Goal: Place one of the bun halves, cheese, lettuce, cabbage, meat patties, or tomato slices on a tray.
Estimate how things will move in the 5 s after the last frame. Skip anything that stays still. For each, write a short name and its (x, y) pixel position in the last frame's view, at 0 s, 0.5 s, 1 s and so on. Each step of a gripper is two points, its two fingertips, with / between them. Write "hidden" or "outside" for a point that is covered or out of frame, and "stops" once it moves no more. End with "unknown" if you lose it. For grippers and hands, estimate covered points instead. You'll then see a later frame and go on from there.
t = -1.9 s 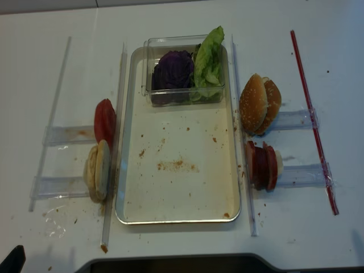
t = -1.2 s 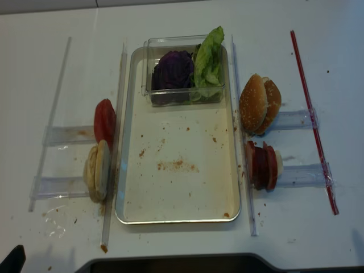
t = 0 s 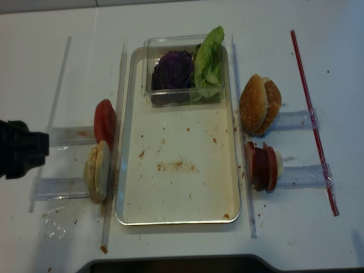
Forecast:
pale bun half: (102, 170) (102, 170) (102, 170) (102, 170) (103, 171) (102, 171) (101, 170) (103, 153) (114, 145) (139, 147) (165, 151)
black gripper: (13, 173)/(34, 168) (49, 175)/(71, 173) (78, 170)/(101, 169) (90, 168)/(112, 167) (94, 173)/(117, 173) (93, 172)/(109, 175) (93, 172)/(106, 174) (93, 154)/(106, 156) (104, 146)/(116, 148) (128, 148)/(139, 150) (155, 151)/(165, 154)

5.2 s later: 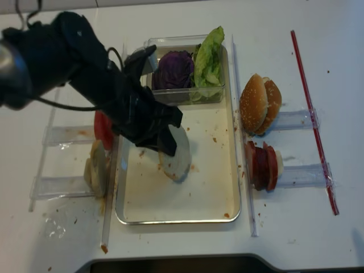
pale bun half: (174, 152) (177, 145) (177, 148) (180, 152) (182, 152) (183, 153) (185, 162) (185, 174) stops
black gripper: (163, 152)/(173, 155) (165, 147)/(176, 148) (165, 149)/(176, 150) (167, 154)/(179, 154) (168, 158)/(181, 153) (167, 162)/(184, 153) (164, 164)/(187, 152) (158, 156)/(185, 145) (148, 137)/(178, 130) (138, 117)/(170, 114) (106, 97)/(140, 98)

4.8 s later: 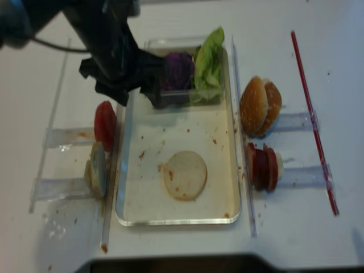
black gripper: (126, 106)/(159, 108) (78, 85)/(112, 83) (38, 106)/(73, 102) (17, 153)/(51, 147) (3, 192)/(35, 186) (1, 219)/(30, 216) (0, 238)/(35, 238) (0, 248)/(32, 248) (0, 243)/(18, 244) stops

